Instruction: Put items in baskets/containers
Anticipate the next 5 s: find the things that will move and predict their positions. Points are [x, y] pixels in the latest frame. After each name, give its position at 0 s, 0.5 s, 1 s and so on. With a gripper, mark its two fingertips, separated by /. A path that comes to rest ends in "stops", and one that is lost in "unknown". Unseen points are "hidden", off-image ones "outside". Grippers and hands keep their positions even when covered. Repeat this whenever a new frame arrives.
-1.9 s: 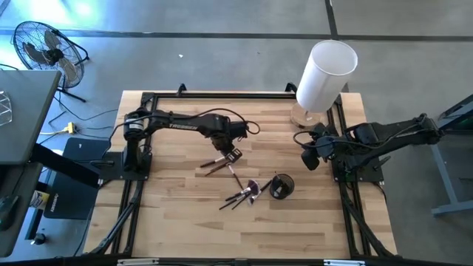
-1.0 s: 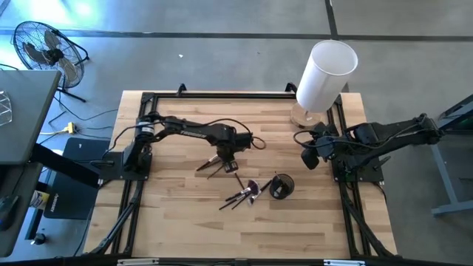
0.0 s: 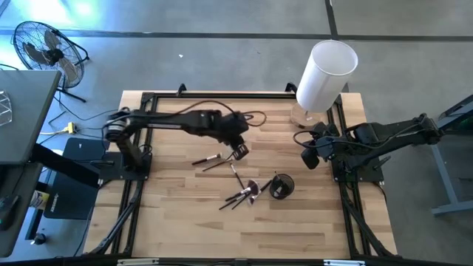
small thin makeup brush: [234, 154] [270, 162] [278, 175] [280, 186] stops
robot's left gripper: [244, 142]/[244, 142] [281, 161]/[281, 161] [290, 171]/[290, 171] [286, 172]/[286, 174] [279, 169]/[279, 175] [241, 172]/[241, 172] [213, 179]/[213, 179] [208, 184]/[208, 184] [204, 186]/[204, 186] stops
robot's right gripper: [303, 145]/[303, 145] [303, 145]/[303, 145] [303, 150]/[303, 150] [303, 152]/[303, 152] [303, 154]/[303, 154] [283, 163]/[283, 163] [245, 172]/[245, 172] [234, 166]/[234, 166] stops

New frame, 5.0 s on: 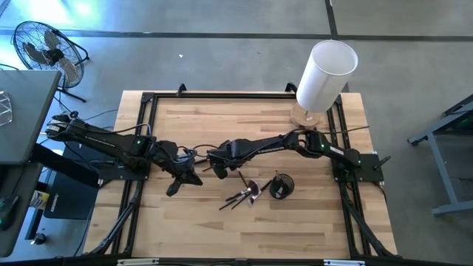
thick makeup brush with silver ferrule: [207, 159] [207, 159] [207, 159] [207, 159] [207, 159] [207, 158] [206, 157] [206, 155] [239, 157] [279, 176] [286, 180]
slim silver-tipped makeup brush: [241, 176] [238, 163] [265, 170] [280, 178] [279, 183] stops
robot's left gripper: [202, 185]/[202, 185] [202, 185]/[202, 185] [206, 182]/[206, 182] [211, 173]/[211, 173] [214, 157]/[215, 161] [220, 145]/[223, 151] [218, 155]/[218, 160] [217, 156]/[217, 156] [244, 153]/[244, 153] [289, 173]/[289, 173] [295, 176]/[295, 176]
robot's right gripper: [234, 163]/[234, 163] [240, 144]/[240, 144] [267, 154]/[267, 154] [282, 167]/[282, 167] [281, 177]/[282, 173] [289, 159]/[291, 156] [290, 149]/[291, 147] [289, 153]/[290, 152] [290, 162]/[291, 161] [291, 165]/[291, 165] [291, 167]/[291, 167]

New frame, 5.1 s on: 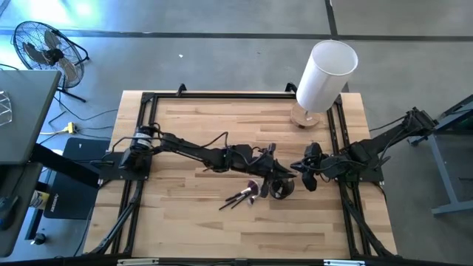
long thin makeup brush: [217, 165] [217, 165] [217, 165] [217, 165] [217, 165] [217, 165] [217, 165] [217, 165] [217, 162] [243, 156] [281, 168]
robot's left gripper: [295, 176]/[295, 176] [295, 175]/[295, 175] [289, 177]/[289, 181] [287, 175]/[287, 183] [246, 159]/[248, 163] [228, 157]/[229, 161] [233, 155]/[234, 159] [232, 157]/[232, 160] [233, 159]/[233, 160] [260, 147]/[260, 147] [289, 156]/[289, 156]
robot's right gripper: [291, 167]/[291, 167] [291, 167]/[291, 167] [291, 168]/[291, 167] [291, 168]/[291, 167] [291, 165]/[291, 165] [291, 165]/[291, 164] [291, 165]/[291, 164] [289, 162]/[290, 161] [290, 164]/[290, 163] [296, 178]/[296, 178] [305, 186]/[305, 186]

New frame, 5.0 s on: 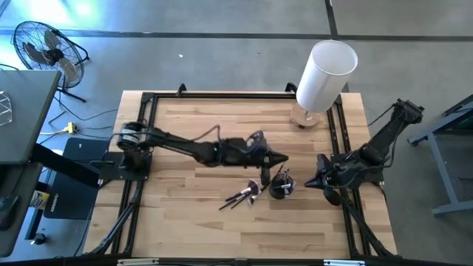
long thin makeup brush: [281, 168] [285, 175] [283, 183] stops
robot's left gripper: [289, 156]/[289, 156] [294, 167]/[294, 167] [293, 171]/[294, 176] [269, 163]/[270, 165] [251, 176]/[252, 177] [249, 184]/[250, 185] [249, 184]/[250, 186] [254, 183]/[255, 186] stops
robot's right gripper: [305, 186]/[305, 186] [308, 190]/[308, 190] [308, 190]/[307, 189] [307, 189]/[307, 189] [306, 186]/[306, 185] [304, 183]/[304, 182] [304, 181]/[304, 180] [303, 179]/[303, 178] [302, 175]/[302, 175] [303, 177]/[303, 177] [304, 181]/[304, 180]

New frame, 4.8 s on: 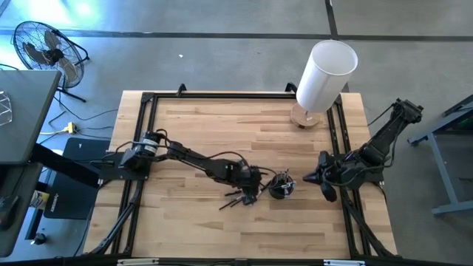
purple fan makeup brush: [242, 191] [242, 188] [270, 178] [287, 172] [291, 172] [289, 178] [287, 181] [287, 181] hidden hidden hidden
robot's left gripper: [254, 183]/[255, 187] [253, 180]/[253, 180] [275, 171]/[275, 171] [292, 167]/[292, 167] [295, 165]/[296, 165] [296, 170]/[297, 176] [281, 163]/[283, 168] [257, 183]/[257, 183] [218, 193]/[218, 193] [210, 200]/[210, 200] [208, 202]/[208, 202]
robot's right gripper: [304, 180]/[304, 180] [305, 181]/[305, 180] [305, 181]/[305, 181] [305, 180]/[305, 180] [307, 186]/[307, 186] [307, 186]/[307, 185] [305, 180]/[305, 180] [304, 182]/[304, 181] [262, 182]/[262, 182] [251, 200]/[249, 195] [252, 204]/[249, 199]

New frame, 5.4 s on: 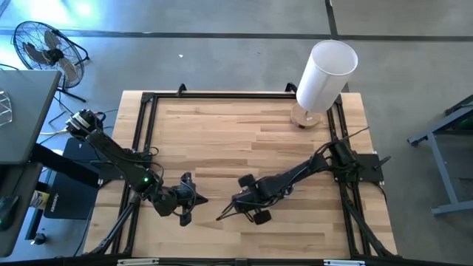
robot's left gripper: [208, 201]/[208, 201] [208, 201]/[208, 201] [210, 195]/[210, 195] [211, 191]/[211, 191] [211, 186]/[212, 192] [241, 174]/[242, 177] [255, 174]/[257, 176] [257, 176]/[259, 178] [254, 179]/[256, 181] [252, 180]/[254, 182] [254, 188]/[256, 191]
robot's right gripper: [249, 202]/[248, 202] [251, 174]/[251, 174] [284, 170]/[284, 170] [285, 180]/[285, 178] [286, 187]/[285, 180] [289, 177]/[289, 171] [289, 178]/[289, 172] [289, 179]/[289, 173] [289, 179]/[289, 173] [289, 183]/[289, 177] [290, 187]/[288, 181]

